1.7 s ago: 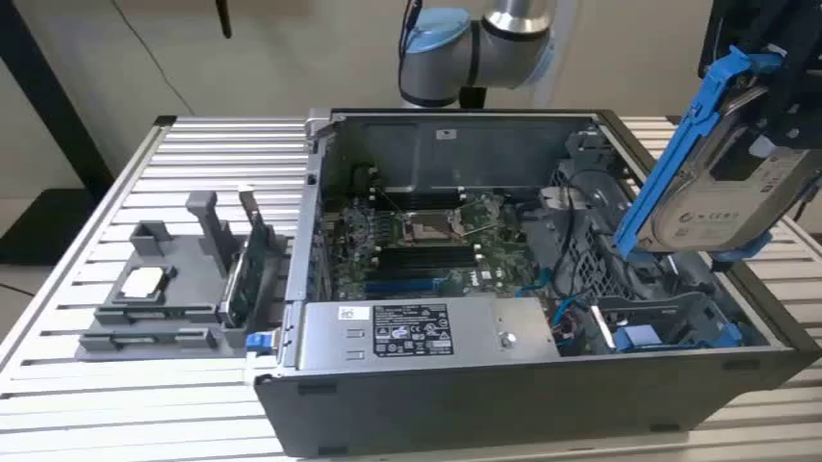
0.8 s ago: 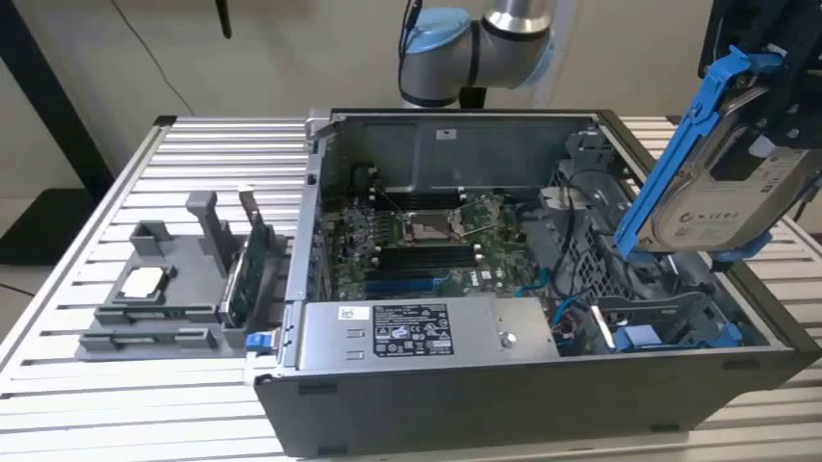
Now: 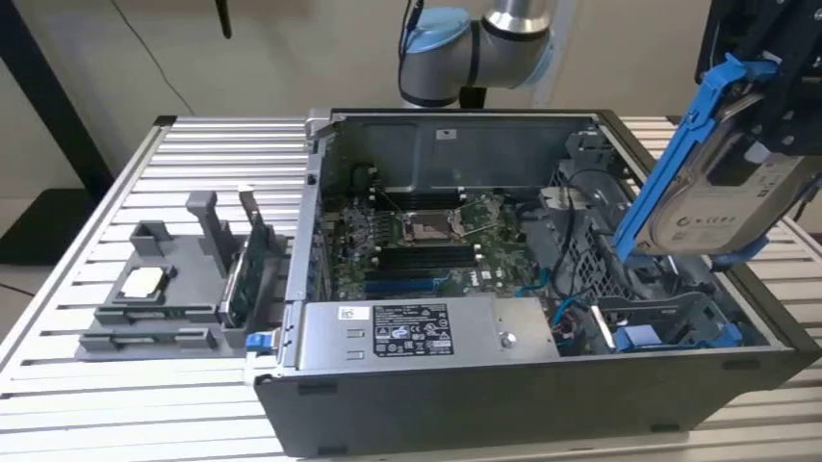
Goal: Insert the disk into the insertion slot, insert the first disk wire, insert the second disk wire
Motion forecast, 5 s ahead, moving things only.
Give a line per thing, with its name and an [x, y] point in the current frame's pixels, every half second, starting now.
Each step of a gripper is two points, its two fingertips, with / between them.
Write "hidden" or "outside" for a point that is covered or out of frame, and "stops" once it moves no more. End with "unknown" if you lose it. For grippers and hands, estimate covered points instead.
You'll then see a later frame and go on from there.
hard disk in blue caddy: [721, 175] [715, 184] [710, 193] [706, 201] [705, 205] [704, 206] [703, 208] [700, 211] [699, 214] [699, 216] [699, 221]
gripper: [701, 161]/[721, 181] [697, 172]/[716, 192] [693, 181]/[712, 201] [691, 187]/[709, 208] [689, 192]/[707, 213] [689, 193]/[707, 213] [688, 194]/[706, 214] [686, 197]/[704, 218] [684, 200]/[702, 221] [683, 203]/[700, 224] [683, 207]/[700, 227]

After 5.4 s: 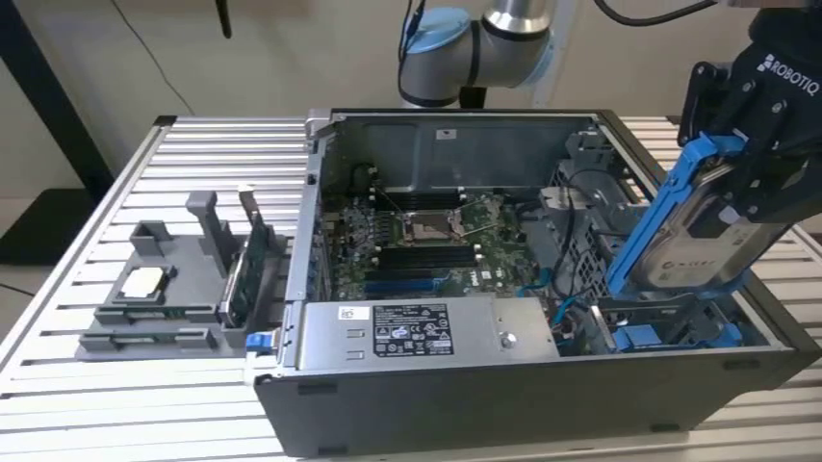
hard disk in blue caddy: [699, 226] [704, 235] [700, 244] [692, 250] [689, 255] [686, 259] [684, 264] [681, 270] [676, 277] [668, 290] [651, 317]
gripper: [684, 212]/[701, 233] [692, 223]/[710, 244] [688, 230]/[705, 252] [678, 234]/[695, 255] [676, 238]/[692, 260] [674, 243]/[690, 265] [671, 248]/[687, 269] [667, 254]/[683, 276] [661, 262]/[677, 283] [657, 268]/[672, 289] [655, 262]/[675, 291]

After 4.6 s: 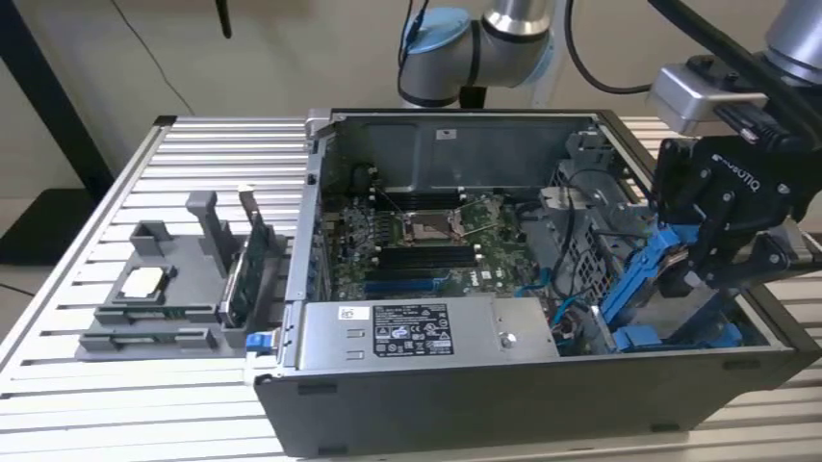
hard disk in blue caddy: [667, 293] [647, 323] [635, 341] stops
gripper: [657, 268]/[672, 289] [656, 261]/[676, 290] [654, 254]/[673, 282] [649, 244]/[668, 272] [648, 236]/[667, 264] [648, 229]/[666, 257] [654, 224]/[672, 252] [656, 223]/[675, 251] [659, 224]/[678, 252] [654, 223]/[672, 251] [652, 226]/[670, 253]

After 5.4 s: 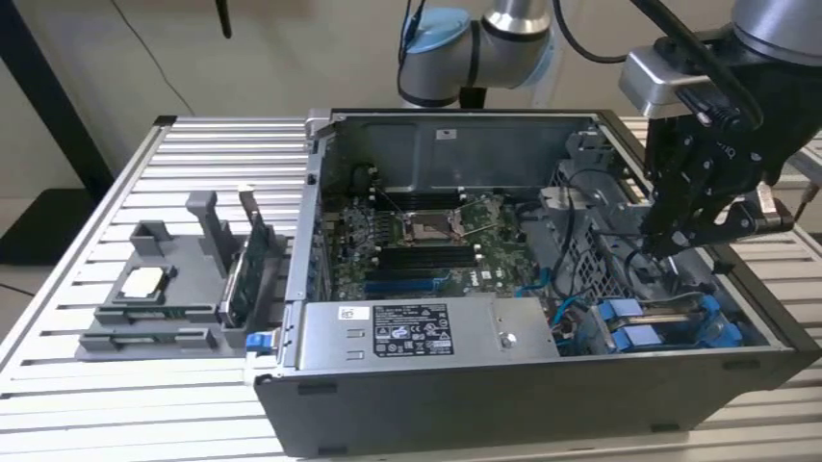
gripper: [651, 228]/[667, 253] [651, 232]/[664, 251] [654, 231]/[666, 250] [654, 231]/[666, 251] [651, 234]/[663, 253] [650, 236]/[662, 254] [652, 240]/[659, 250] [653, 241]/[658, 249] [653, 241]/[658, 250] [654, 243]/[660, 251] [660, 245]/[665, 253]

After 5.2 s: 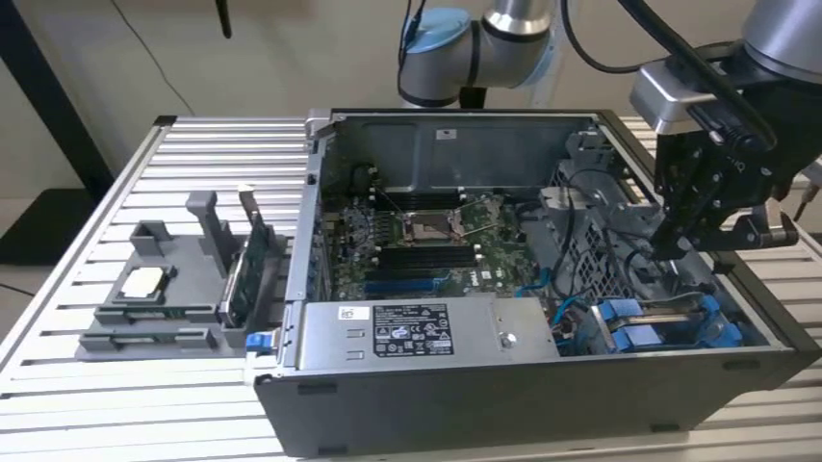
gripper: [663, 246]/[668, 254] [670, 249]/[675, 257] [671, 254]/[677, 262] [672, 259]/[677, 267] [673, 262]/[679, 270] [673, 262]/[679, 270] [674, 263]/[679, 271] [675, 266]/[680, 274] [678, 269]/[684, 278] [681, 272]/[687, 281] [681, 277]/[686, 286]

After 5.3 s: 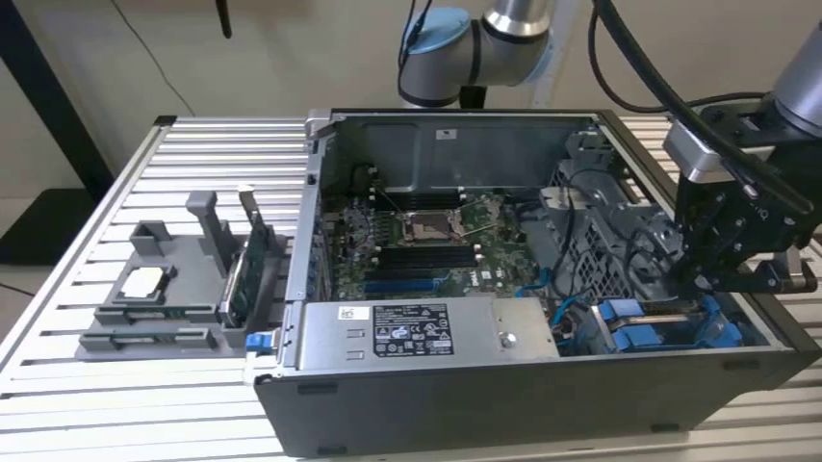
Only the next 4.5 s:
gripper: [681, 281]/[686, 289] [679, 286]/[685, 295] [680, 289]/[685, 297] [680, 290]/[685, 299] [681, 291]/[686, 300] [681, 292]/[686, 301] [678, 297]/[683, 305] [676, 293]/[685, 308] [680, 287]/[690, 302] [683, 283]/[693, 298]

